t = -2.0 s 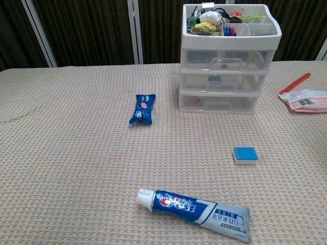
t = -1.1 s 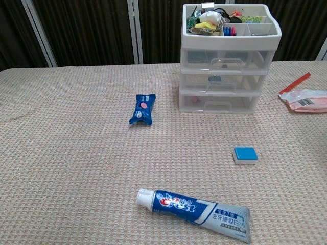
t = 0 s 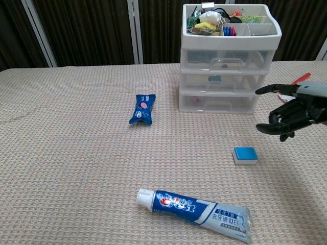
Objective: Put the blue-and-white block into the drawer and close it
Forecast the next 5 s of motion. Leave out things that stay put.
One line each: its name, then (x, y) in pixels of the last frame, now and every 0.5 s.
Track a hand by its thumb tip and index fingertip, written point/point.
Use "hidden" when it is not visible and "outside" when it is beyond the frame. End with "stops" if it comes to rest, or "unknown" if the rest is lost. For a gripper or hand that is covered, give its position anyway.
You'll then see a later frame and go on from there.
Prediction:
clear plastic drawer: (220, 79) (220, 79) (220, 79) (220, 79) (220, 79) (220, 79) (220, 79) (216, 78) (215, 80) (212, 88) (213, 92)
white drawer organizer: (226, 60) (226, 60) (226, 60) (226, 60) (226, 60) (226, 60) (226, 60) (222, 59) (220, 60) stops
five-fingered robot hand: (256, 126)/(255, 92) (216, 110)/(225, 92) (201, 99)/(212, 88) (197, 96)/(207, 88) (202, 91)/(210, 88) (203, 91)/(209, 88) (205, 86)/(212, 84) (200, 84)/(207, 80) (198, 86)/(205, 82) (194, 93)/(201, 90) (194, 103)/(200, 99)

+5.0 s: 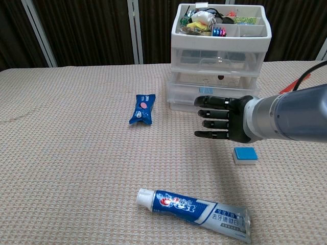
five-fingered robot hand: (194, 103)/(200, 99) (217, 113)/(217, 103) (246, 105)/(244, 81) (241, 104)/(239, 87) (236, 109)/(234, 97) (238, 112)/(236, 94) (245, 126)/(241, 93) (265, 161)/(249, 121) (256, 169)/(245, 139) (252, 162)/(243, 139) (251, 163)/(244, 143)

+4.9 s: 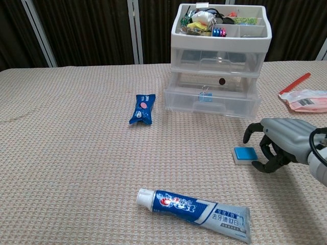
blue-and-white block: (245, 156) (241, 156) (239, 154) (244, 133) (248, 92) (247, 98) (247, 105) (247, 105) (247, 105) (247, 103) (246, 97)
five-fingered robot hand: (252, 163)/(245, 142) (247, 162)/(241, 145) (244, 160)/(238, 144) (250, 139)/(242, 122) (253, 99)/(248, 83) (250, 92)/(246, 68) (253, 93)/(248, 62) (272, 132)/(241, 89) (258, 149)/(214, 120) (246, 142)/(203, 124) (249, 132)/(210, 114)

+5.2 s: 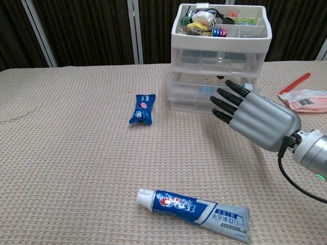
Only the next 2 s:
blue-and-white block: (246, 94) (245, 86) stops
clear plastic drawer: (213, 90) (214, 82) stops
five-fingered robot hand: (250, 129)/(213, 110) (256, 121)/(222, 103) (267, 122)/(231, 102) (298, 115)/(264, 67) outside

